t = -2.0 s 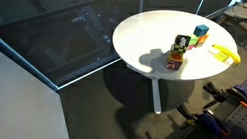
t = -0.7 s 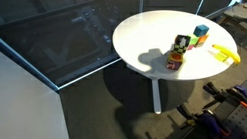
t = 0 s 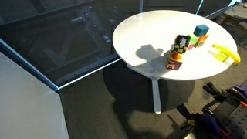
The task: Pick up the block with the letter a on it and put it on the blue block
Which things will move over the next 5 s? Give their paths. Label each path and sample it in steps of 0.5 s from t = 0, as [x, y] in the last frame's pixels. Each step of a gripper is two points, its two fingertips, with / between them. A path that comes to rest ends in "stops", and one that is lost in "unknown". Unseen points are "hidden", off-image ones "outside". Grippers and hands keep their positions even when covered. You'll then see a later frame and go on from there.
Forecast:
gripper: outside outside/[190, 2] [197, 1]/[191, 7] [197, 2]/[192, 8] [197, 4]/[192, 11] [197, 4]/[192, 11] [196, 5]/[191, 12] [196, 10]/[191, 16] [195, 20]/[191, 27] [191, 27]/[188, 35] [188, 30]/[185, 39]

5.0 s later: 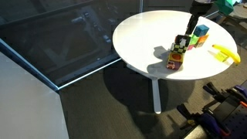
checkered soft block with letter A: [181, 44] [181, 44] [181, 44] [181, 44] [181, 44] [181, 44] [183, 42] [187, 36] [191, 28] [197, 22] [204, 17]
gripper: [188, 30]/[185, 39] [187, 32]/[184, 41] [187, 34]/[184, 42] [186, 36]/[183, 45] [186, 36]/[183, 45] [186, 37]/[184, 45] [187, 38]/[186, 41] [190, 31]/[189, 32] [194, 23]/[193, 24] [198, 14]/[197, 15] [207, 8]/[206, 8]

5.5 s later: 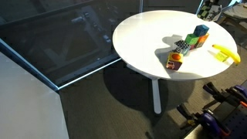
checkered soft block with letter A: [210, 12] [210, 13] [207, 15] [209, 16] [211, 17] [210, 19] [209, 20] stops
gripper: [214, 6]/[212, 7] [215, 8]/[214, 8] [211, 11]/[209, 11] [213, 12]/[211, 13] [215, 13]/[213, 13] [214, 15]/[212, 15] [212, 16]/[211, 16] [215, 14]/[208, 17] [219, 11]/[206, 16] [219, 10]/[206, 15] [220, 5]/[206, 10]

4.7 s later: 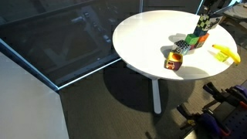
gripper: [219, 8]/[206, 13] [220, 4]/[207, 9] [211, 9]/[200, 14] [198, 16]/[188, 22] [186, 20]/[175, 26] [182, 23]/[169, 28] [191, 16]/[177, 22] [200, 6]/[185, 11] outside/[192, 3] outside/[201, 4] outside/[202, 5]

